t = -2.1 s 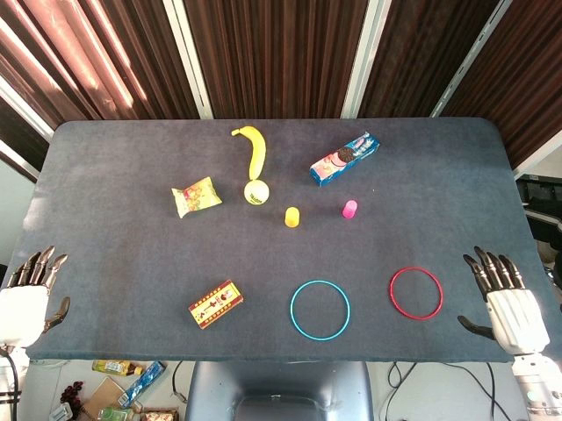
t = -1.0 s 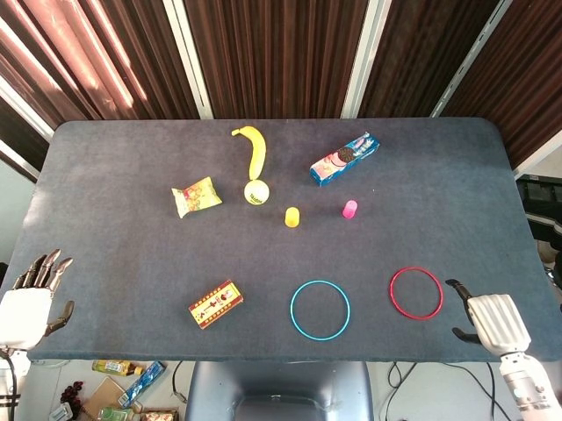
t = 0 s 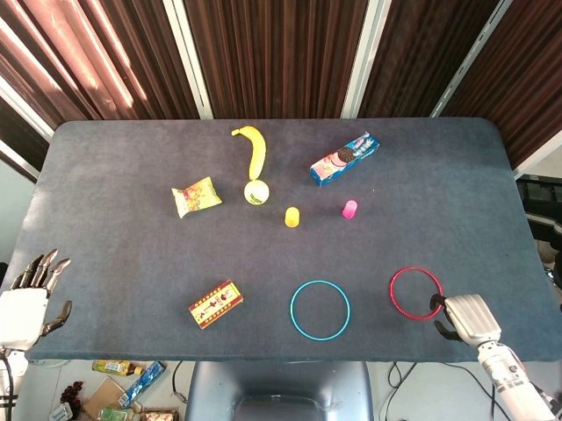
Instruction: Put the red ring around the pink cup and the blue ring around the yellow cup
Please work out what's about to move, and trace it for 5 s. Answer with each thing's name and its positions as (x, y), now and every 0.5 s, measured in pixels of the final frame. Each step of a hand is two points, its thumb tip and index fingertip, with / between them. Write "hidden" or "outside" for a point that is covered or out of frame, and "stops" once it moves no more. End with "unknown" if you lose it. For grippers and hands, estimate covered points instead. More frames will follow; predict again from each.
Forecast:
red ring: (416, 293) (416, 293) (416, 293) (416, 293) (418, 292) (424, 286) (415, 262) (390, 228) (365, 205) (355, 209) (354, 213)
right robot hand: (436, 322)/(432, 308) (434, 321)/(430, 311) (433, 320)/(429, 310) (432, 319)/(428, 312) (431, 318)/(429, 312) (430, 313)/(429, 308) (421, 291)/(420, 286) (396, 255)/(395, 251) (371, 230)/(371, 226) (361, 232)/(360, 228) (361, 235)/(359, 231)

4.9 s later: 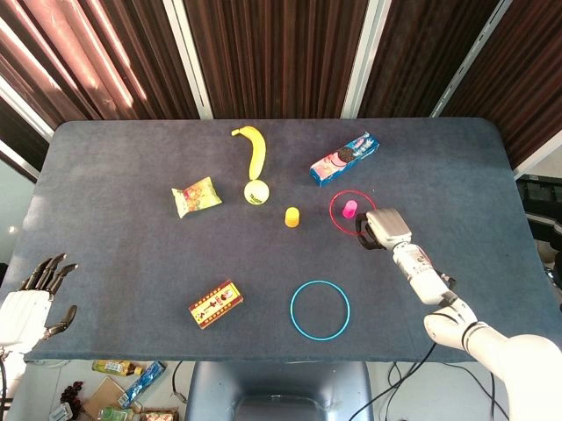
blue ring: (320, 310) (320, 310) (320, 310) (320, 310) (320, 310) (320, 310) (320, 310) (317, 308) (317, 308) (328, 297) (324, 272)
left robot hand: (75, 306)/(77, 265) (75, 306)/(78, 266) (75, 305)/(77, 264) (72, 304)/(74, 264) (60, 301)/(59, 261) (48, 299)/(45, 258) (42, 297)/(37, 257) (41, 298)/(35, 257) (40, 298)/(33, 257) (42, 298)/(37, 258) (46, 299)/(41, 259)
right robot hand: (360, 235)/(358, 231) (364, 237)/(362, 232) (360, 238)/(357, 228) (353, 257)/(346, 235) (352, 300)/(345, 287) (353, 329)/(346, 318) (345, 335)/(341, 326) (337, 335)/(333, 329) (335, 335)/(332, 330) (338, 329)/(334, 323) (331, 303)/(330, 297)

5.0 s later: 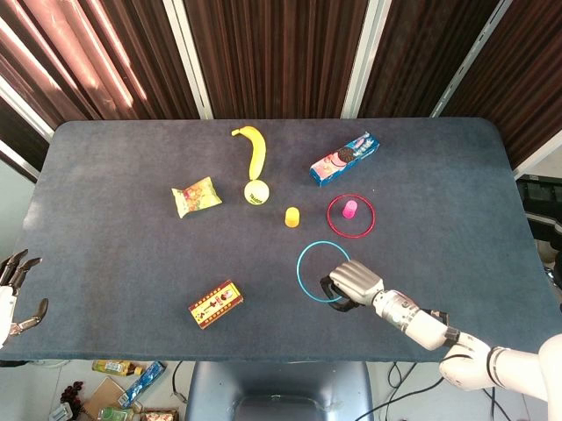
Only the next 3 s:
blue ring: (324, 272) (300, 229) (295, 221) (293, 224) stops
left robot hand: (46, 299)/(41, 259) (52, 302)/(50, 261) (54, 304)/(53, 263) (56, 304)/(55, 263) (57, 305)/(58, 265) (59, 305)/(60, 266) (61, 304)/(63, 266)
right robot hand: (331, 303)/(330, 297) (302, 260)/(303, 254) (295, 251)/(296, 245) (296, 251)/(296, 245) (298, 256)/(289, 238) (327, 282)/(308, 243) (407, 293)/(400, 257)

